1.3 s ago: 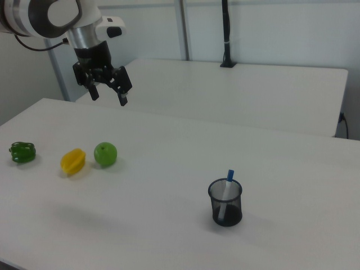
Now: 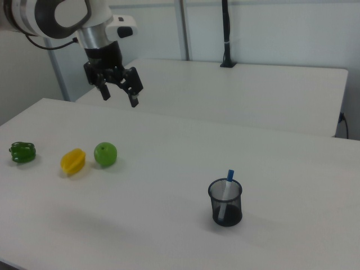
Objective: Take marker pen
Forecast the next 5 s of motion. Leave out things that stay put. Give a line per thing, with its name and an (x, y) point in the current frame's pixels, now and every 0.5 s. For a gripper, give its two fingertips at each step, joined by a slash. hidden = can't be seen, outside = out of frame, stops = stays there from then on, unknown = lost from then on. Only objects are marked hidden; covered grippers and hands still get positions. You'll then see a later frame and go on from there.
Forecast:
blue and white marker pen: (226, 195) (226, 195) (226, 195) (226, 195) (226, 195) (226, 191) (226, 184) (225, 176) (213, 156) (173, 138) (135, 143)
gripper: (135, 105)/(110, 99) (179, 107)/(155, 99) (222, 140)/(197, 131) (238, 162)/(214, 154) (238, 174)/(220, 168) (239, 180)/(225, 176) (236, 177)/(231, 176) (236, 166)/(231, 165) (227, 133)/(222, 132) (185, 114)/(180, 113) (136, 117)/(132, 115)

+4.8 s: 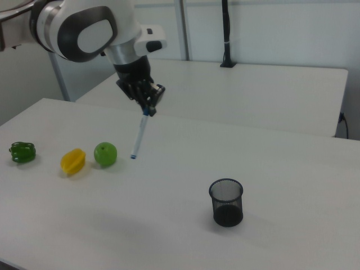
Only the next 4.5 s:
blue and white marker pen: (141, 133) (129, 156) (118, 178) (108, 199) (111, 204) (112, 207) (113, 208) (113, 209) stops
gripper: (154, 113)/(149, 112) (119, 126)/(114, 125) (108, 159)/(104, 157) (121, 183)/(117, 182) (126, 191)/(122, 190) (129, 196)/(122, 195) (135, 194)/(115, 190) (133, 163)/(111, 159) (108, 130)/(89, 123) (90, 107)/(73, 99)

